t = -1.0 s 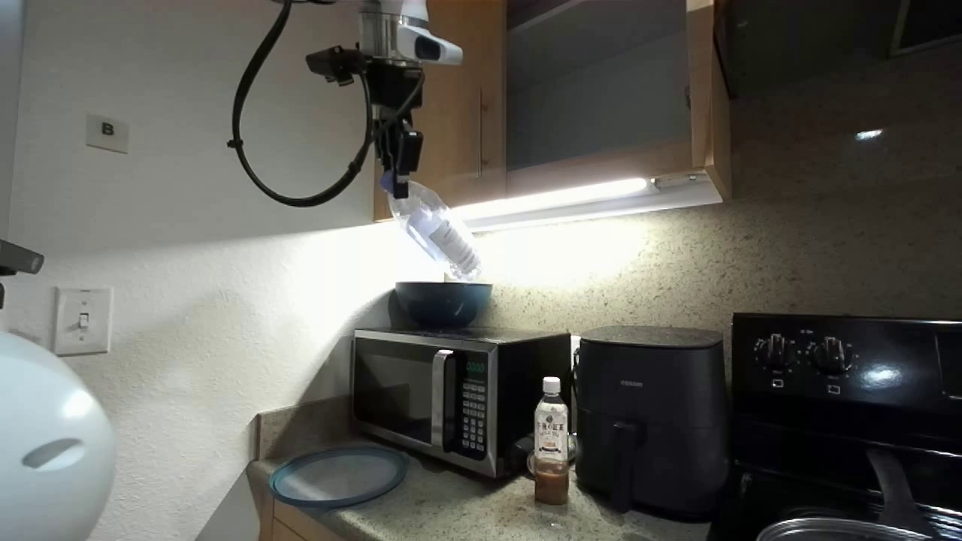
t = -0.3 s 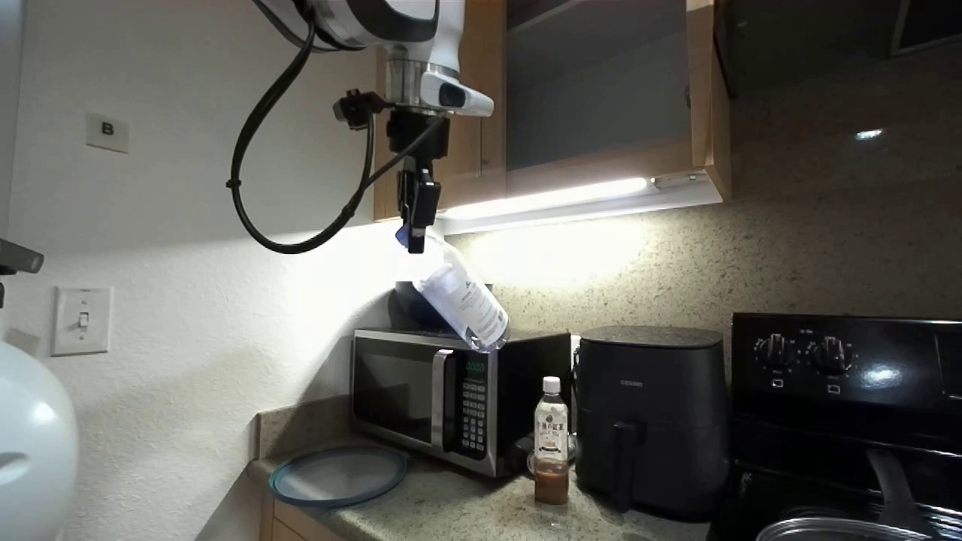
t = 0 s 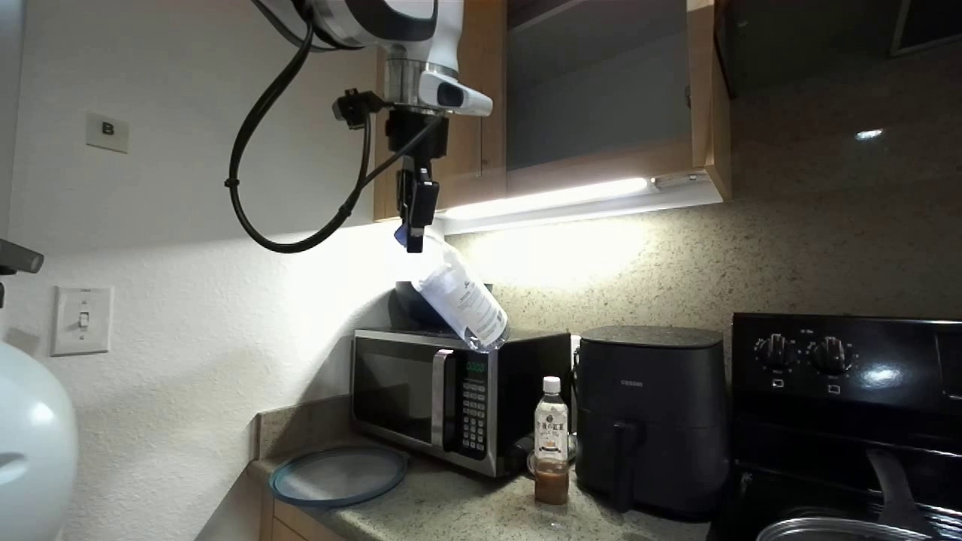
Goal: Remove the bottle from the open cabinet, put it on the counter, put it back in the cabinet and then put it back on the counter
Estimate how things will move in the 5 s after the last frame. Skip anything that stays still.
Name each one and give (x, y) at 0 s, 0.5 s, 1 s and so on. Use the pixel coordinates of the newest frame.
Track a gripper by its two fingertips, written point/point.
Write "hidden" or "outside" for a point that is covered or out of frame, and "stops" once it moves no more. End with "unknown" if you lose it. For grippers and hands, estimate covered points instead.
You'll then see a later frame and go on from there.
clear plastic water bottle with blue cap: (454, 295) (448, 337) (472, 380) (461, 390) (475, 407) (491, 421) (501, 442) (507, 463) (514, 475) (526, 479) (523, 477)
gripper: (415, 253)/(410, 247) (412, 286)/(410, 278) (434, 318)/(436, 312) (428, 323)/(431, 316) (447, 343)/(451, 335) (469, 356)/(472, 348) (482, 374)/(485, 367) (487, 395)/(489, 389) (493, 402)/(495, 395) (499, 398)/(501, 386) (504, 392)/(507, 377)

